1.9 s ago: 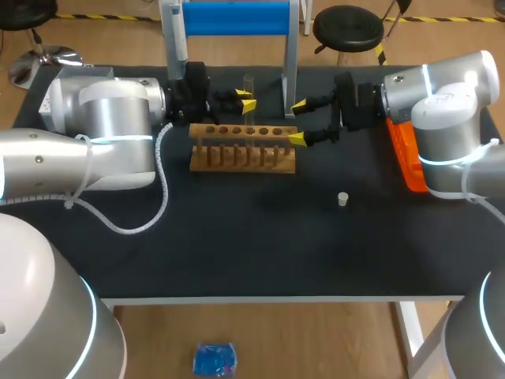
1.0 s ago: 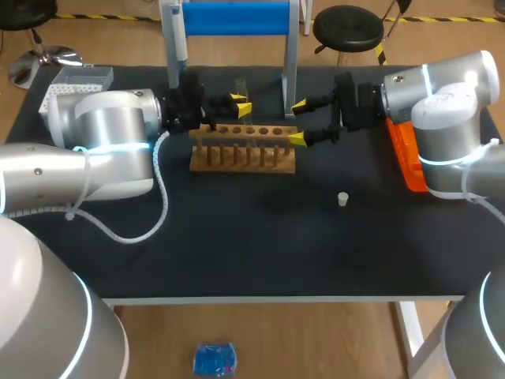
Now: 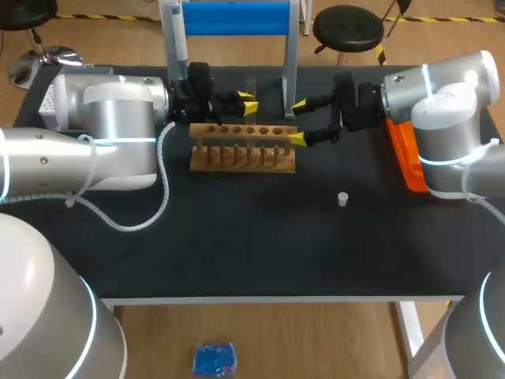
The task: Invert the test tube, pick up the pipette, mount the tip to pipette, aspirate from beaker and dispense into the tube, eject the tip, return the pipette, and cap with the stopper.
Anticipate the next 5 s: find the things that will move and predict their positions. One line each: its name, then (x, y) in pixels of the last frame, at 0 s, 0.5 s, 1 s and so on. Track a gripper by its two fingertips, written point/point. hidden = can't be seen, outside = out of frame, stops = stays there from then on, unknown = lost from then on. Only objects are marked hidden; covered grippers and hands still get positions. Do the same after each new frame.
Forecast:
robot's left gripper: (254, 100)/(257, 105) (253, 100)/(256, 105) (252, 102)/(255, 106) (247, 97)/(258, 113) (245, 93)/(260, 113) (232, 75)/(249, 98) (204, 75)/(224, 98) (187, 70)/(209, 91) (108, 72)/(140, 81) (78, 82)/(114, 85) (82, 85)/(118, 88)

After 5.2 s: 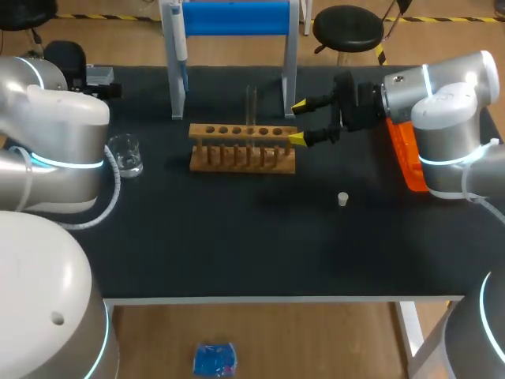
robot's left gripper: (79, 85)/(116, 88) (52, 85)/(90, 83) (47, 82)/(83, 83) (51, 81)/(85, 83) (58, 82)/(86, 84) (61, 83)/(86, 84) (66, 83)/(83, 84) (68, 85)/(84, 86) (68, 86)/(83, 87) (69, 86)/(83, 87) (75, 87)/(77, 87)

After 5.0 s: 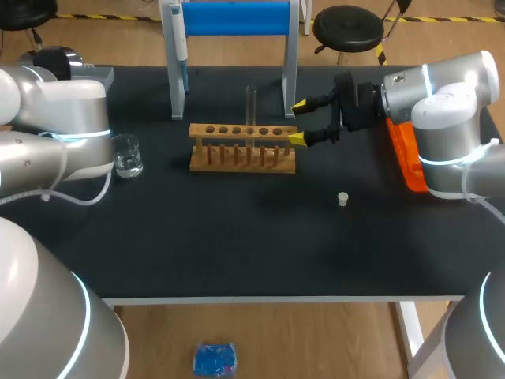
blue pipette tip: hidden hidden hidden hidden hidden hidden hidden (122, 76) (149, 87) (196, 105) (218, 114)
robot's left gripper: (75, 87)/(77, 87) (74, 87)/(77, 87) (72, 83)/(74, 83) (70, 73)/(73, 74) (76, 59)/(79, 60) (98, 49)/(100, 50) (84, 53)/(86, 55) (102, 53)/(103, 55) (155, 79)/(155, 81) (205, 97)/(205, 99) (225, 98)/(225, 100)

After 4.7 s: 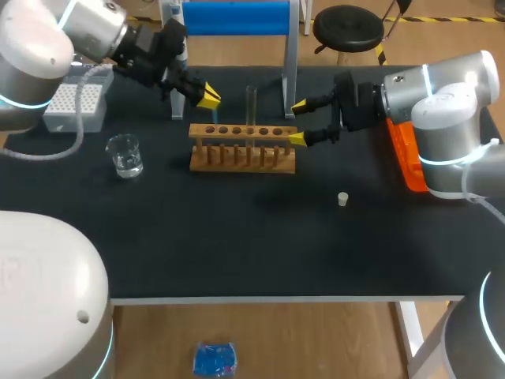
blue pipette tip: (215, 113) (220, 116) (225, 118) stops
robot's left gripper: (219, 101)/(218, 103) (228, 99)/(228, 101) (229, 104)/(230, 106) stops
robot's right gripper: (287, 139)/(289, 114) (287, 139)/(289, 114) (287, 139)/(289, 114) (287, 139)/(289, 114) (291, 139)/(293, 112) (298, 158)/(300, 127) (270, 156)/(270, 122) (244, 138)/(244, 106) (227, 134)/(225, 105) (218, 129)/(216, 110) (213, 125)/(211, 111)

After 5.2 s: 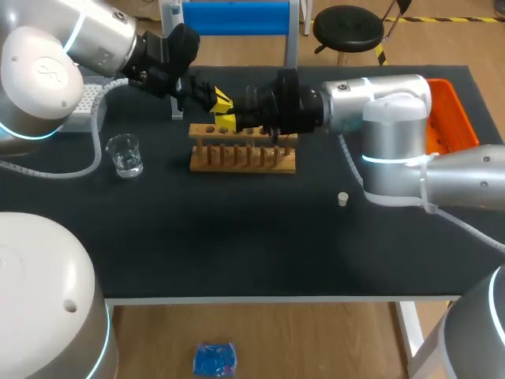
blue pipette tip: (224, 118) (251, 123) (278, 129) (308, 136) (341, 144) (351, 146) stops
robot's left gripper: (229, 105)/(229, 107) (228, 100)/(230, 112) (226, 92)/(232, 120) (226, 92)/(232, 120) (226, 92)/(232, 120) (227, 92)/(232, 120) (225, 91)/(231, 119) (134, 53)/(155, 73) (110, 21)/(141, 31) (148, 32)/(184, 42) (154, 26)/(191, 33)
robot's right gripper: (212, 120)/(212, 115) (214, 118)/(214, 116) (249, 129)/(249, 127) (298, 140)/(298, 137) (331, 148)/(330, 146) (337, 150)/(337, 148) stops

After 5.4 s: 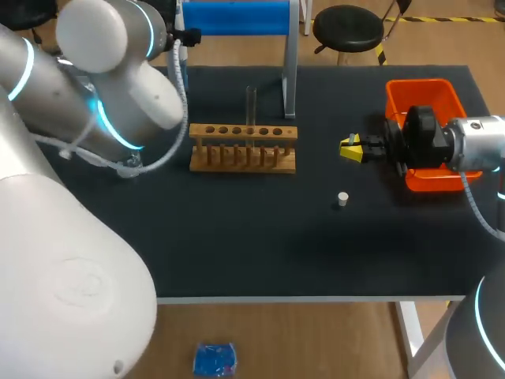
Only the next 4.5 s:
robot's left gripper: (156, 24)/(194, 31) (166, 25)/(201, 29) (169, 23)/(205, 26) (167, 23)/(204, 25) (167, 19)/(204, 22) (166, 19)/(203, 22) (166, 19)/(202, 22) (177, 21)/(195, 23) stops

